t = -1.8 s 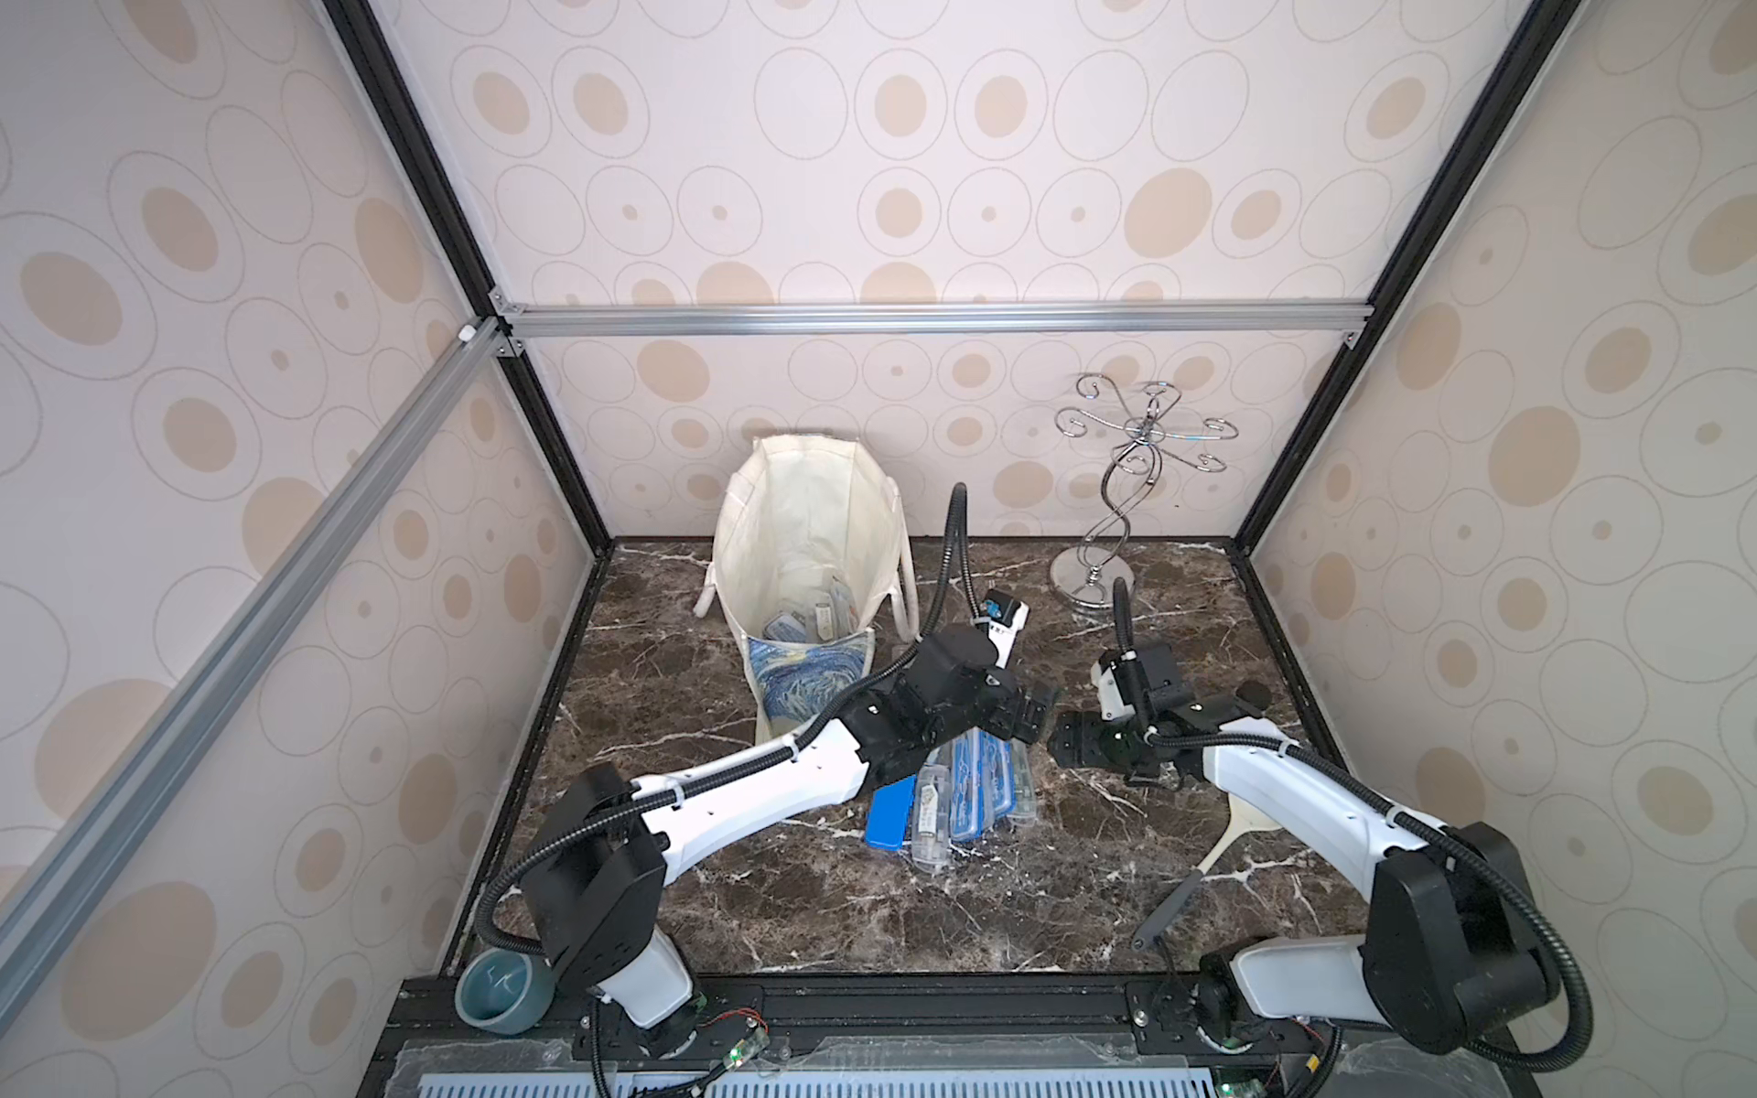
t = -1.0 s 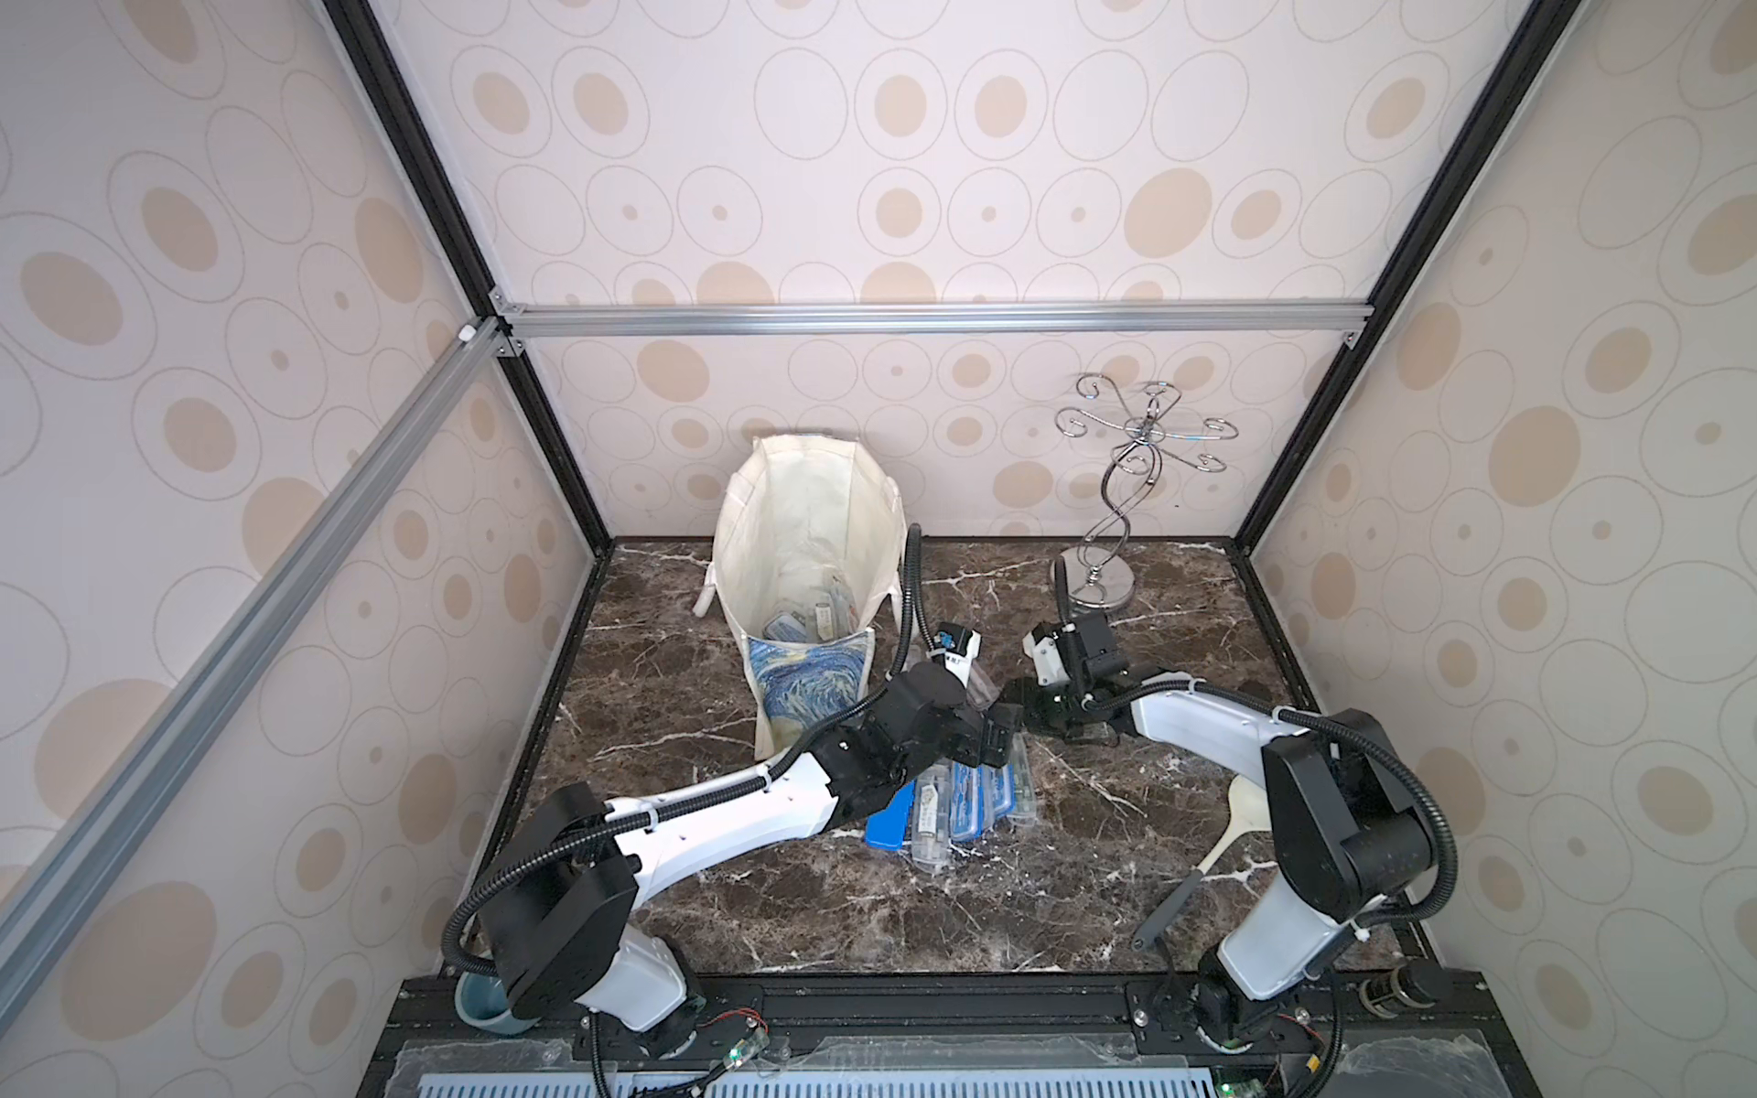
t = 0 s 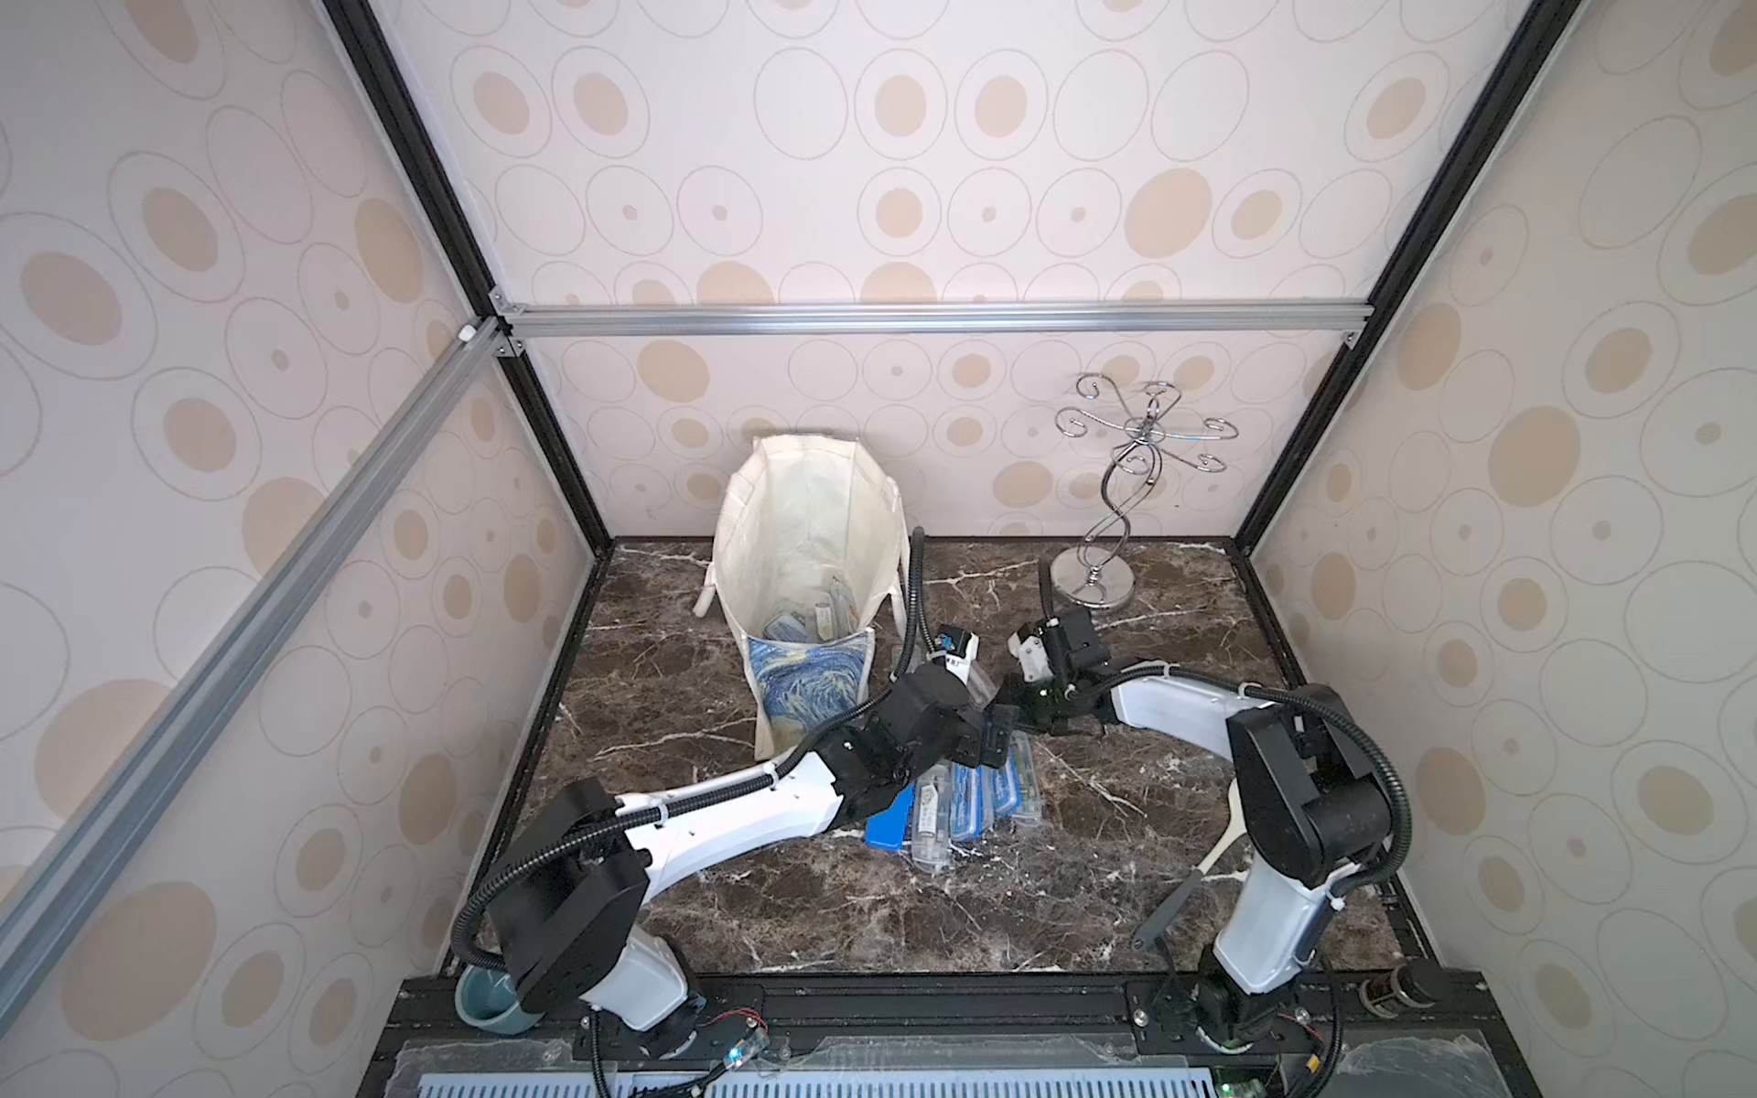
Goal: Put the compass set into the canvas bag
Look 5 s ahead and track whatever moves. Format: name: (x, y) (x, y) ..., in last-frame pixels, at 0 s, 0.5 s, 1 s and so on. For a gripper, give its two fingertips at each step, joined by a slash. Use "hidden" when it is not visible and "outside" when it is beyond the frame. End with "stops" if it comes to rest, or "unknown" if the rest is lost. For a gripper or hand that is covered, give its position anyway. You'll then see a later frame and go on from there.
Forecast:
clear case with blue compass set: (1002, 763) (1023, 735) (1044, 706) (1065, 678) (1067, 680) (1068, 681) (1070, 657) (939, 524) hidden hidden hidden
robot's left gripper: (949, 693)/(1016, 709) (968, 692)/(1032, 711) (1009, 697)/(1066, 719) (1040, 695)/(1093, 712) (1056, 689)/(1093, 697) (1057, 693)/(1088, 699) (1053, 679)/(1086, 687) (966, 538)/(1004, 542) (799, 506)/(840, 501) (802, 592)/(838, 590) (799, 607)/(848, 604)
robot's right gripper: (986, 714)/(994, 716) (1027, 650)/(1035, 653) (1060, 630)/(1067, 632) (1065, 627)/(1072, 629) (1069, 628)/(1076, 630) (1068, 630)/(1077, 632) (1097, 615)/(1154, 632) (1120, 632)/(1181, 652) (1088, 664)/(1145, 683) (1069, 702)/(1125, 718) (1058, 718)/(1115, 732)

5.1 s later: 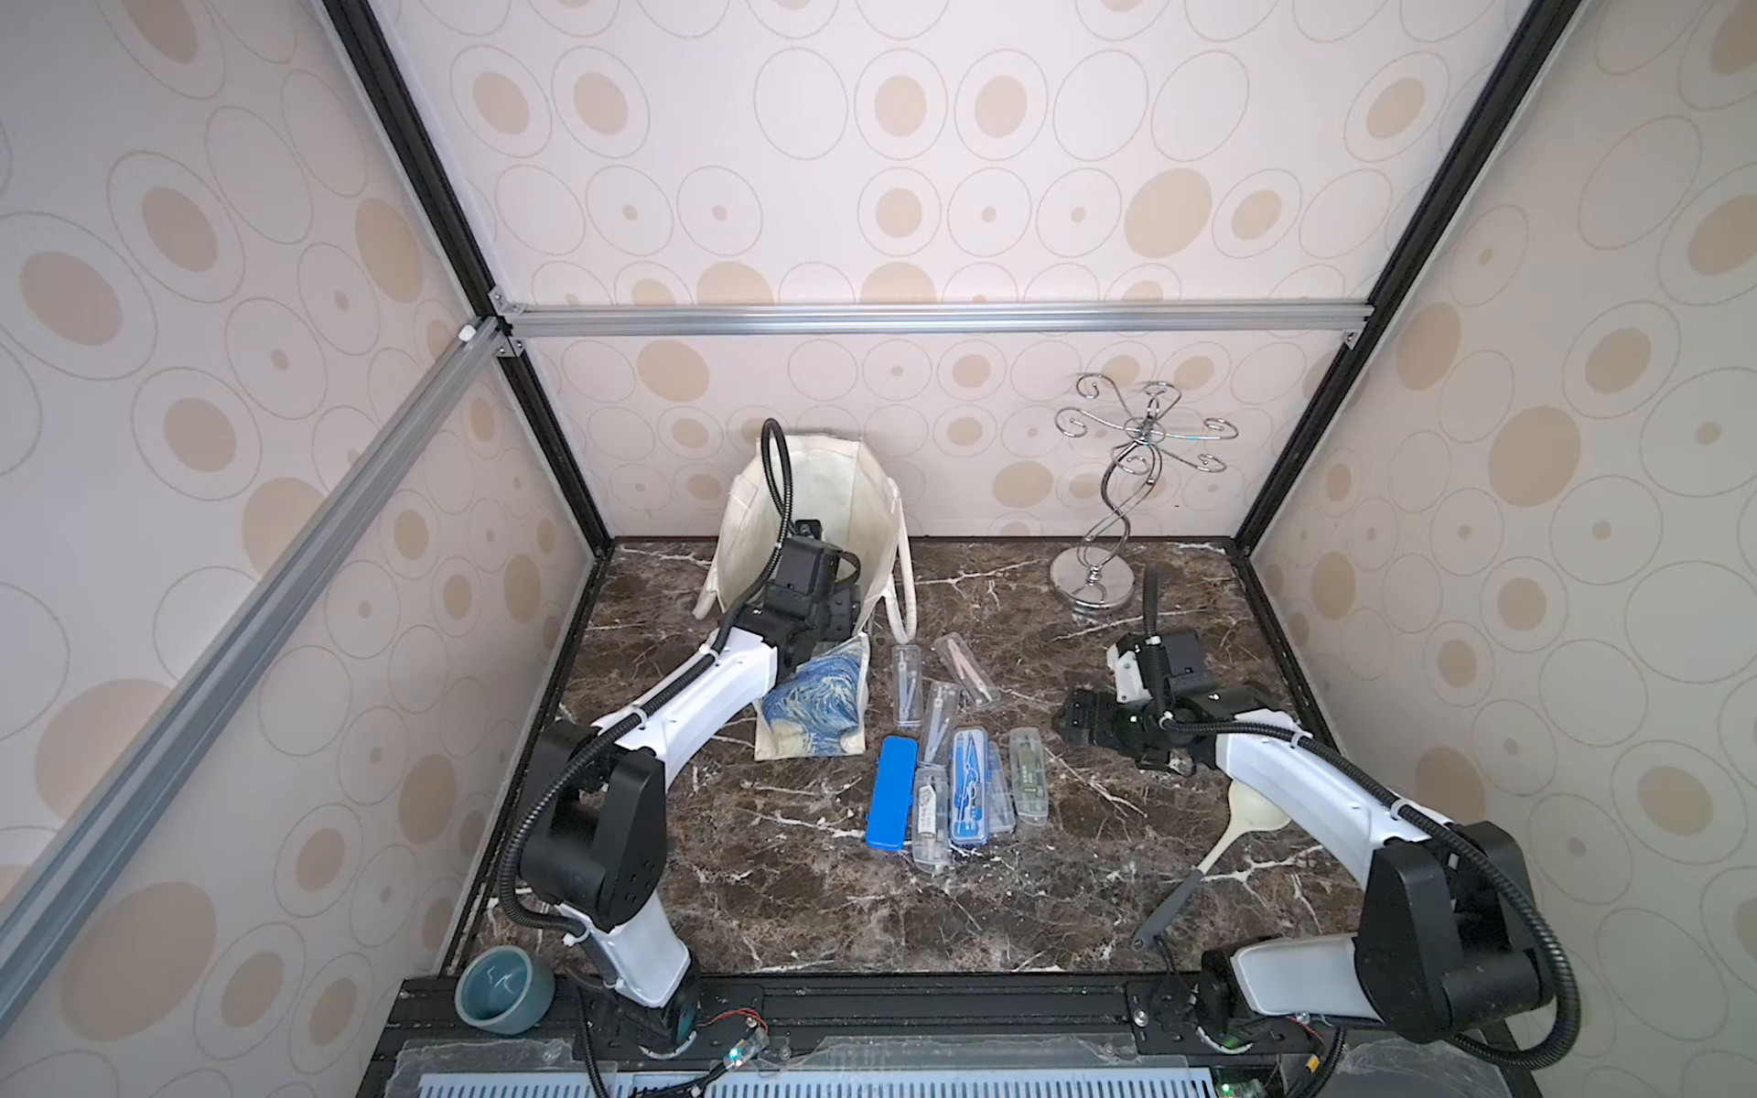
greenish clear compass case: (1027, 774) (1027, 774) (1027, 774) (1038, 776) (1047, 765) (1065, 706) (1073, 664) (1070, 661) (1068, 659) (1069, 656) (1091, 613)
robot's left gripper: (798, 604)/(848, 600) (798, 552)/(866, 548) (934, 575)/(1006, 598) (975, 641)/(1042, 669) (971, 646)/(1038, 671) (973, 661)/(1037, 685) (1024, 685)/(1077, 713) (1051, 692)/(1088, 709) (1069, 685)/(1084, 691) (1070, 686)/(1078, 688) (1091, 651)/(1101, 654)
robot's right gripper: (1056, 722)/(1113, 735) (1048, 738)/(1103, 746) (1017, 756)/(1062, 755) (1009, 756)/(1045, 754) (1017, 752)/(1044, 750) (1049, 681)/(1075, 684) (1062, 634)/(1087, 638) (1058, 628)/(1081, 632) (1055, 633)/(1077, 638) (1057, 630)/(1080, 635) (1094, 619)/(1158, 631)

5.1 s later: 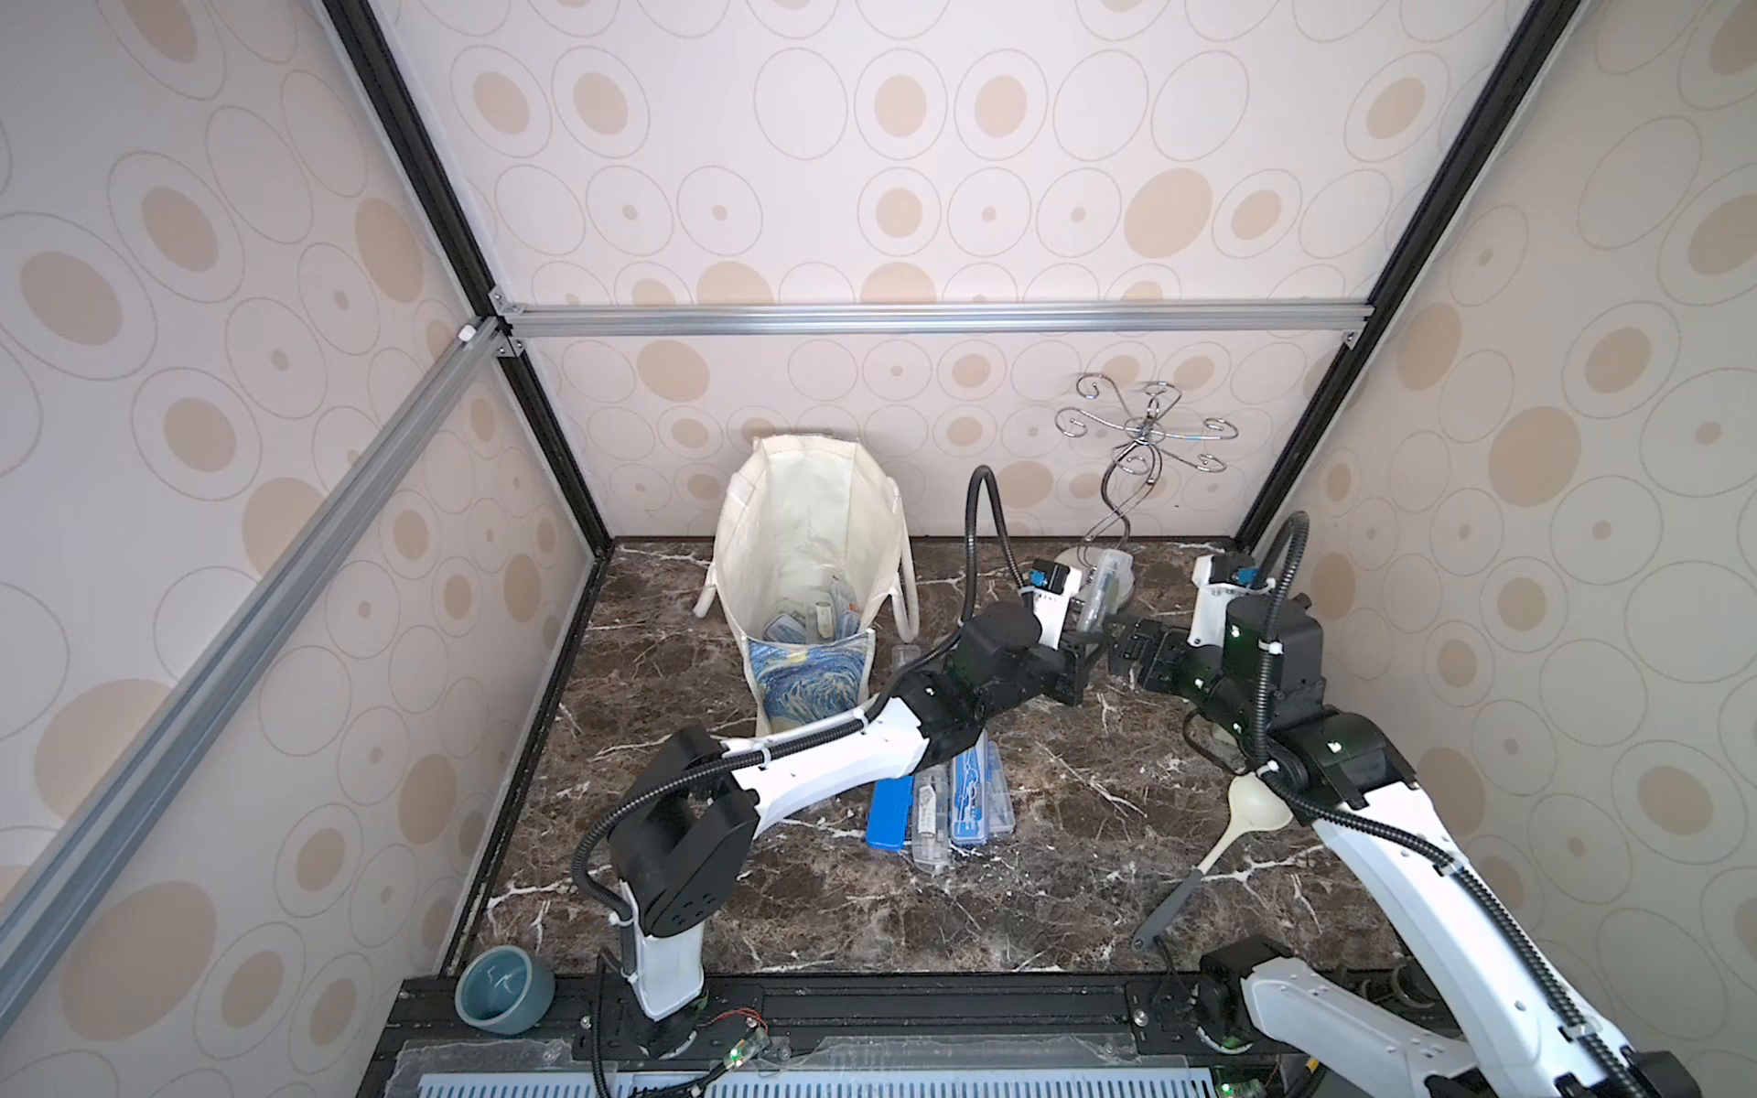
greenish clear compass case: (1095, 604) (926, 508) hidden hidden hidden (835, 596) hidden (835, 596) stops
rounded blue compass case: (966, 788) (966, 788) (966, 788) (966, 788) (966, 788) (966, 788) (966, 788) (976, 781) (989, 773) stops
robot's left gripper: (1090, 633)/(1100, 637) (941, 537)/(953, 537) (813, 548)/(824, 547) (816, 606)/(830, 605) (805, 598)/(838, 597) (808, 546)/(880, 549) (939, 577)/(1009, 606) (987, 635)/(1054, 665) (967, 635)/(1036, 661) stops
robot's right gripper: (1108, 619)/(1175, 631) (1096, 653)/(1163, 660) (1041, 697)/(1100, 700) (1020, 716)/(1078, 718) (1007, 725)/(1066, 724) (1001, 734)/(1060, 733) (983, 750)/(1040, 743) (962, 771)/(1007, 764) (975, 755)/(1008, 751) (992, 743)/(1021, 738) (988, 751)/(1025, 745)

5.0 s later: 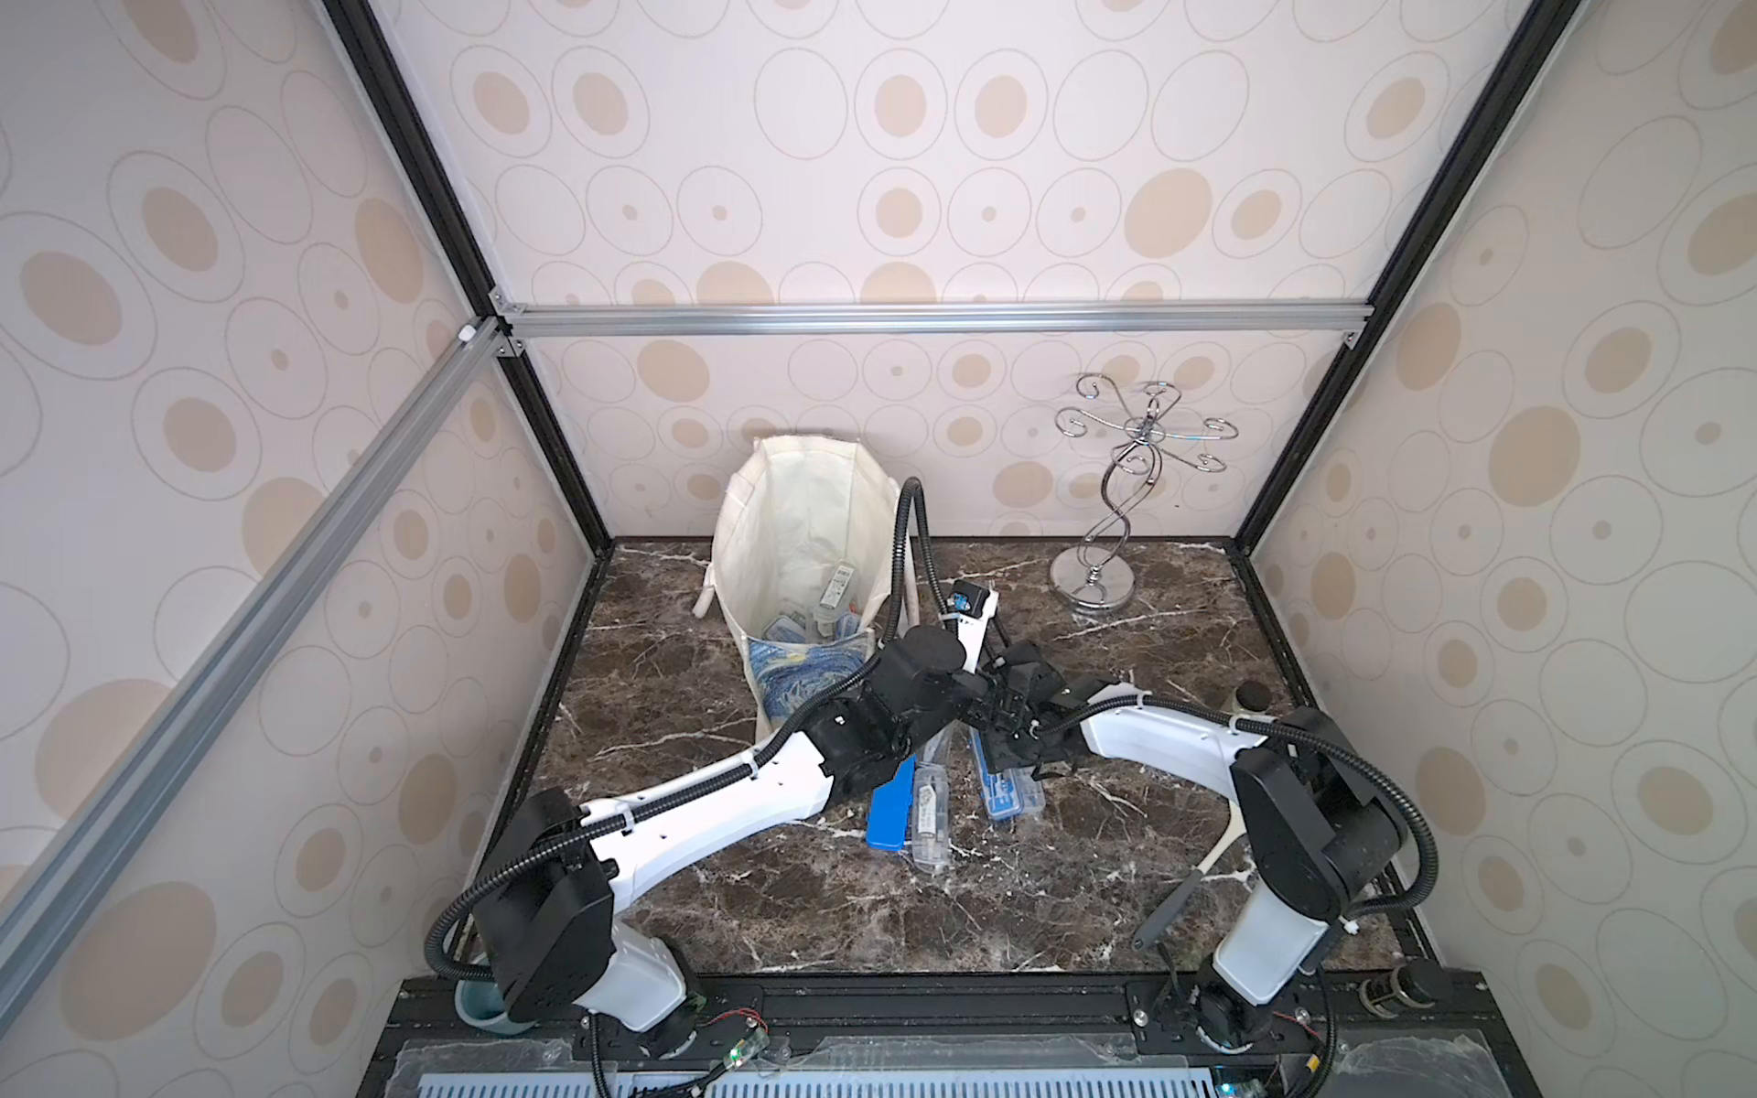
rounded blue compass case: (991, 769) (988, 764) (979, 761) (990, 749) (1006, 736) (1021, 722) (1062, 676) (1073, 654) stops
robot's left gripper: (967, 641)/(1036, 666) (960, 638)/(1030, 662) (951, 639)/(1021, 661) (940, 635)/(1011, 656) (909, 616)/(984, 632) (921, 621)/(995, 641) (979, 667)/(1041, 692) (1030, 686)/(1079, 703) (1062, 689)/(1090, 696) (1074, 687)/(1085, 689) (1070, 684)/(1077, 684)
robot's right gripper: (988, 751)/(1025, 745) (970, 735)/(995, 730) (948, 735)/(979, 729) (957, 755)/(991, 744) (959, 754)/(990, 744) (996, 694)/(1028, 692) (1040, 641)/(1073, 644) (1054, 616)/(1087, 620) stops

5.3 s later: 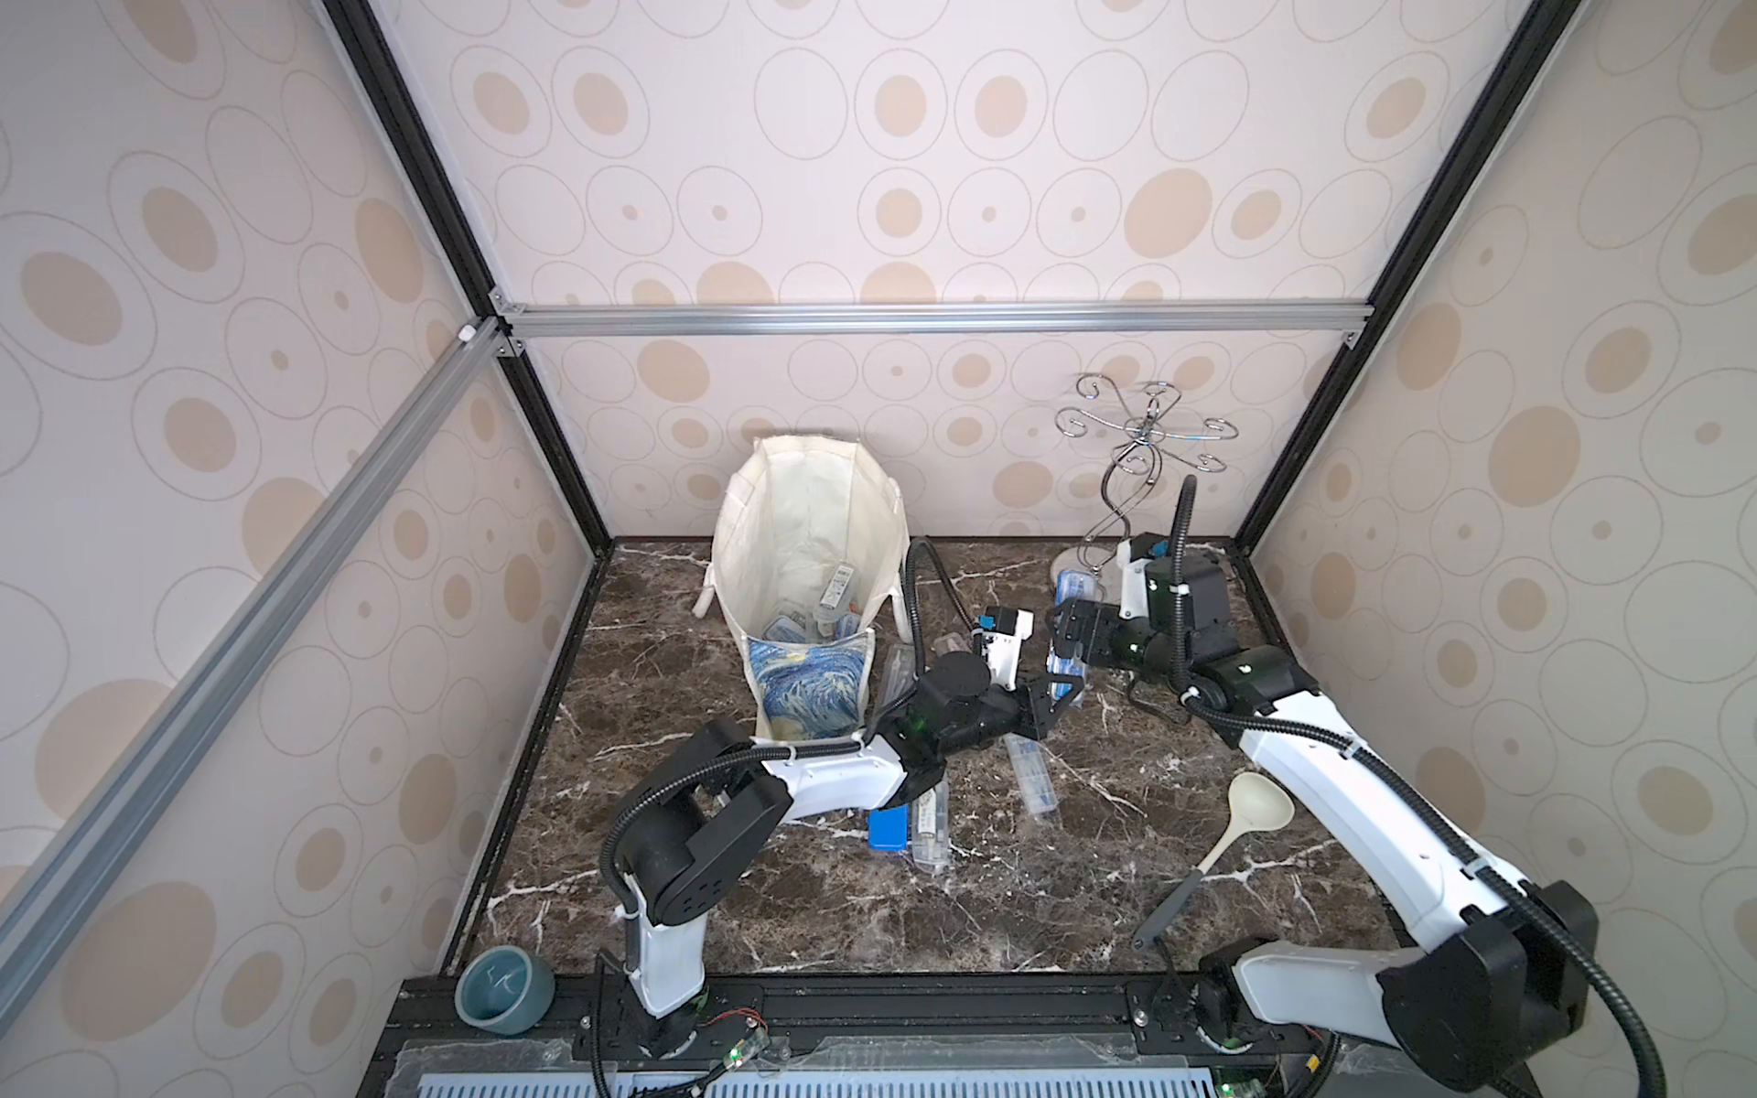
rounded blue compass case: (1071, 640) (1050, 567) (878, 447) (829, 524) (826, 574) (831, 587) (832, 601) (829, 604) hidden (829, 604) (829, 604)
robot's left gripper: (1070, 680)/(1077, 680) (1052, 615)/(1061, 616) (893, 502)/(904, 501) (832, 565)/(842, 563) (827, 612)/(837, 610) (825, 618)/(840, 616) (821, 592)/(853, 588) (808, 529)/(870, 528) (958, 608)/(1017, 631) (980, 658)/(1043, 685) (954, 680)/(1017, 702)
robot's right gripper: (1051, 614)/(1114, 622) (1152, 604)/(1225, 622) (1120, 647)/(1191, 661) (1103, 669)/(1171, 681) (1095, 680)/(1162, 693) (1090, 687)/(1156, 700) (1081, 698)/(1146, 709) (1065, 723)/(1127, 731) (1035, 735)/(1096, 737) (1003, 762)/(1051, 755) (1011, 753)/(1040, 749)

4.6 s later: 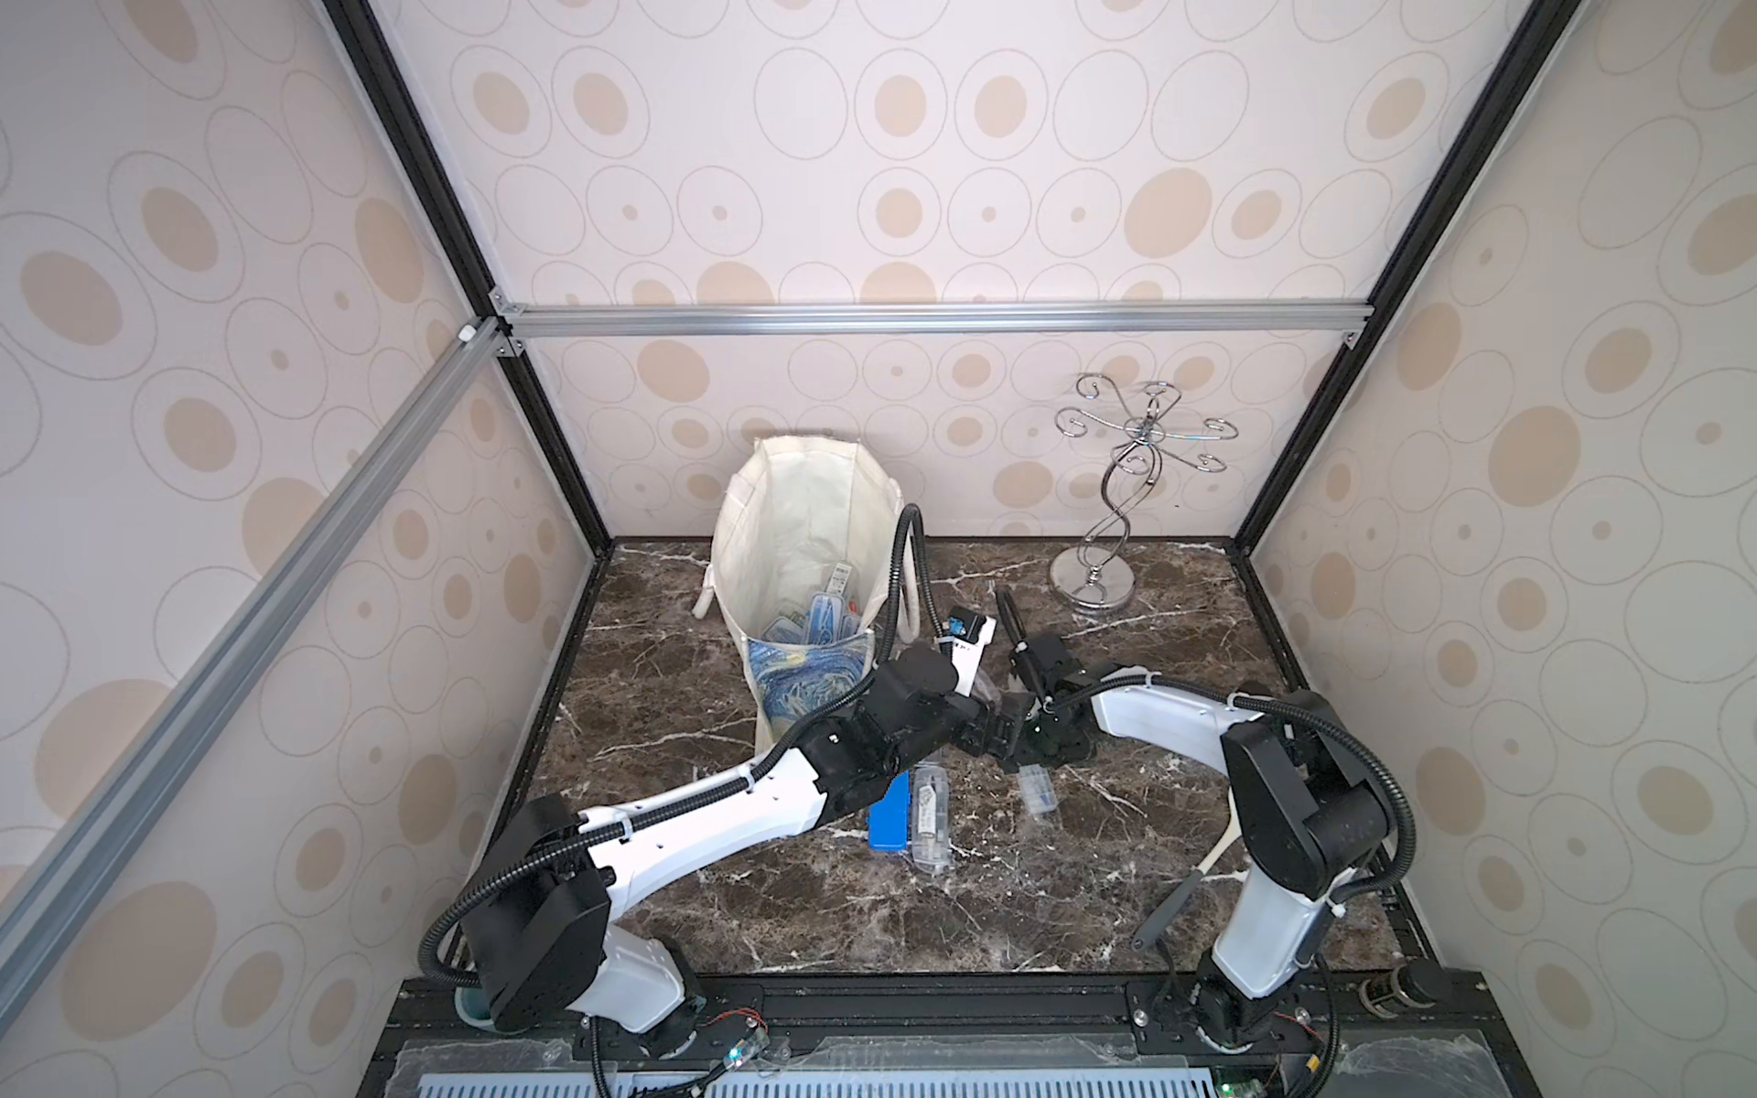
frosted clear compass case: (1029, 769) (1035, 767) (1042, 739) (1065, 664) (1068, 651) (1068, 651) (1054, 651) (1039, 614) (948, 528) (826, 480) hidden
robot's left gripper: (970, 669)/(1034, 695) (952, 681)/(1017, 702) (951, 682)/(1017, 702) (975, 697)/(1037, 717) (1028, 689)/(1071, 701) (1068, 679)/(1080, 682) (1065, 674)/(1072, 676) (1046, 653)/(1056, 654) (937, 552)/(949, 553) (821, 541)/(833, 540) (824, 594)/(834, 594)
robot's right gripper: (1001, 761)/(1047, 754) (1014, 753)/(1039, 749) (1022, 720)/(1046, 718) (1050, 640)/(1075, 641) (1054, 626)/(1078, 627) (1055, 621)/(1079, 623) (1043, 618)/(1087, 622) (1083, 617)/(1148, 626) (1079, 659)/(1146, 668) (1056, 686)/(1118, 693) (1040, 704)/(1100, 711)

